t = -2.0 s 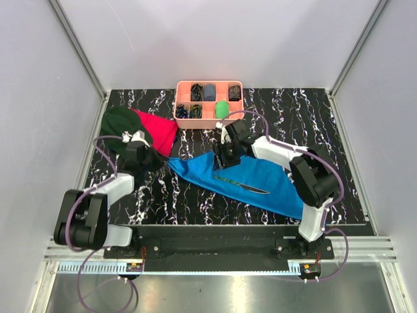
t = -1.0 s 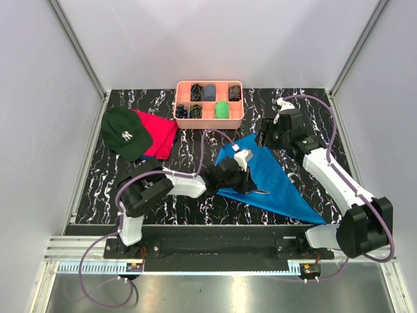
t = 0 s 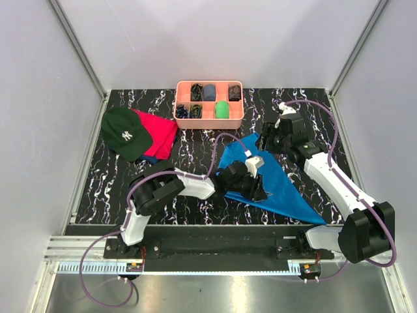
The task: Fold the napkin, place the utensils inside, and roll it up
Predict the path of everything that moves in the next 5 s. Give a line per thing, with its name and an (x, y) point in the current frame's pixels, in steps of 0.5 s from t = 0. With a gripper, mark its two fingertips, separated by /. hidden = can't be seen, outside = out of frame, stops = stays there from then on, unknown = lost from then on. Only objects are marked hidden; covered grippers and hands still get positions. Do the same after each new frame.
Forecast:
blue cloth napkin: (261, 181) (261, 181) (261, 181) (261, 181) (258, 180) (240, 175) (225, 173) (218, 172) stops
green-handled knife: (244, 185) (244, 185) (244, 185) (244, 185) (242, 184) (229, 181) (216, 180) (210, 180) stops
left gripper: (265, 200)/(267, 193) (237, 180)/(241, 173) (220, 170)/(225, 163) (218, 171)/(222, 166) (217, 170)/(218, 167) (199, 170)/(200, 166) (190, 174)/(189, 161) (179, 165)/(177, 145) (168, 158)/(167, 137) (166, 160)/(164, 139) (166, 160)/(164, 140)
right gripper: (262, 151)/(256, 143) (262, 154)/(256, 147) (262, 156)/(256, 150) (261, 158)/(255, 152) (260, 159)/(255, 153) (256, 161)/(250, 156) (258, 168)/(251, 164) (277, 179)/(269, 172) (293, 187)/(286, 177) (293, 188)/(288, 180) (291, 188)/(289, 183)

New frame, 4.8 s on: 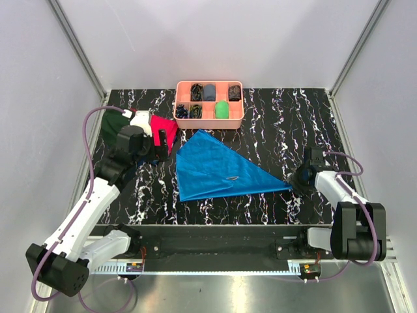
blue cloth napkin: (218, 172) (218, 172) (215, 171) (211, 170) (207, 170) stops
left gripper: (166, 160)/(164, 140) (166, 160)/(164, 140) (166, 160)/(164, 140) (166, 160)/(164, 140) (166, 160)/(164, 140) (166, 161)/(165, 140) (166, 161)/(165, 141) (169, 164)/(167, 144) (178, 175)/(174, 158) (187, 187)/(181, 171) (188, 190)/(183, 178)
right gripper: (292, 188)/(289, 183) (289, 187)/(288, 185) (276, 180)/(275, 177) (236, 176)/(234, 174) (205, 176)/(203, 173) (199, 181)/(195, 178) (193, 186)/(187, 184) (193, 189)/(186, 187) (210, 187)/(202, 185) (226, 185)/(218, 182) (232, 184)/(223, 181)

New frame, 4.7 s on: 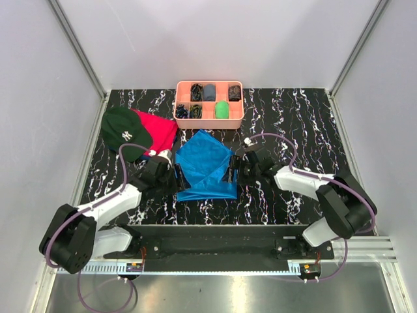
left gripper: (189, 188)/(182, 173) (187, 191)/(184, 181) (185, 194)/(185, 189) (183, 194)/(184, 192) (181, 195)/(182, 189) (178, 196)/(179, 188) (176, 197)/(177, 190) (175, 196)/(176, 193) (175, 195)/(176, 192) stops
right gripper: (231, 184)/(222, 181) (232, 184)/(223, 181) (232, 185)/(224, 182) (231, 186)/(222, 183) (230, 188)/(221, 185) (230, 188)/(222, 185) (230, 188)/(222, 185) (230, 188)/(222, 185) (230, 189)/(227, 185) (216, 197)/(209, 190) (201, 211)/(193, 205)

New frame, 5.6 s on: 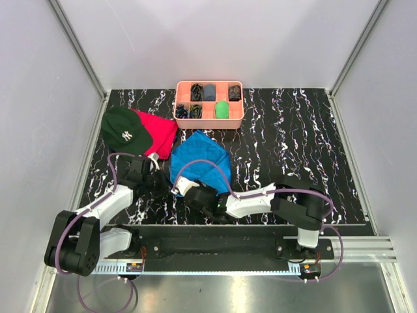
blue cloth napkin: (200, 169) (200, 172) (200, 179) stops
left gripper: (175, 192)/(176, 190) (170, 193)/(171, 188) (159, 196)/(161, 185) (165, 200)/(171, 190) (169, 204)/(179, 195) (174, 200)/(185, 192) (171, 198)/(180, 189) (167, 196)/(176, 188) (167, 198)/(174, 192) (167, 198)/(171, 195) (167, 198)/(170, 195)

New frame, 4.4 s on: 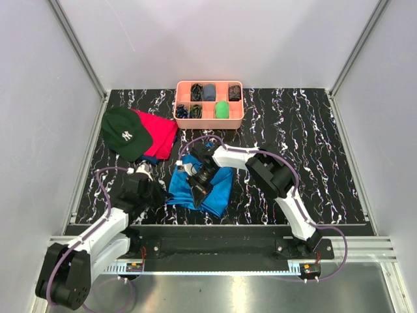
left gripper: (167, 198)/(171, 195) (167, 198)/(170, 195) (166, 197)/(168, 194) (166, 197)/(167, 194) (165, 197)/(166, 194) (164, 197)/(167, 191) (165, 197)/(173, 187) (169, 200)/(179, 190) (172, 202)/(181, 193) (171, 201)/(180, 193) (170, 199)/(177, 191)
right gripper: (198, 207)/(195, 205) (199, 210)/(191, 206) (200, 213)/(187, 206) (202, 215)/(186, 207) (201, 213)/(191, 208) (198, 208)/(194, 205) (196, 204)/(194, 202) stops

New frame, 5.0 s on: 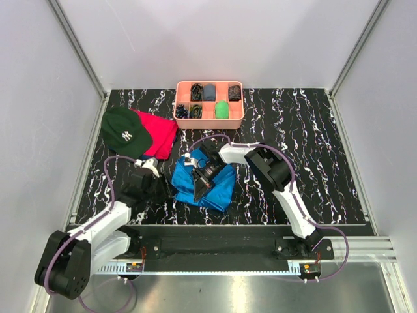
right gripper: (197, 202)/(195, 200) (198, 198)/(194, 198) (202, 193)/(195, 195) (215, 197)/(204, 195) (220, 207)/(209, 201) (221, 207)/(211, 200) (221, 208)/(211, 202) (222, 206)/(215, 201) (223, 202)/(218, 199) (224, 201)/(217, 197) (210, 198)/(195, 187)

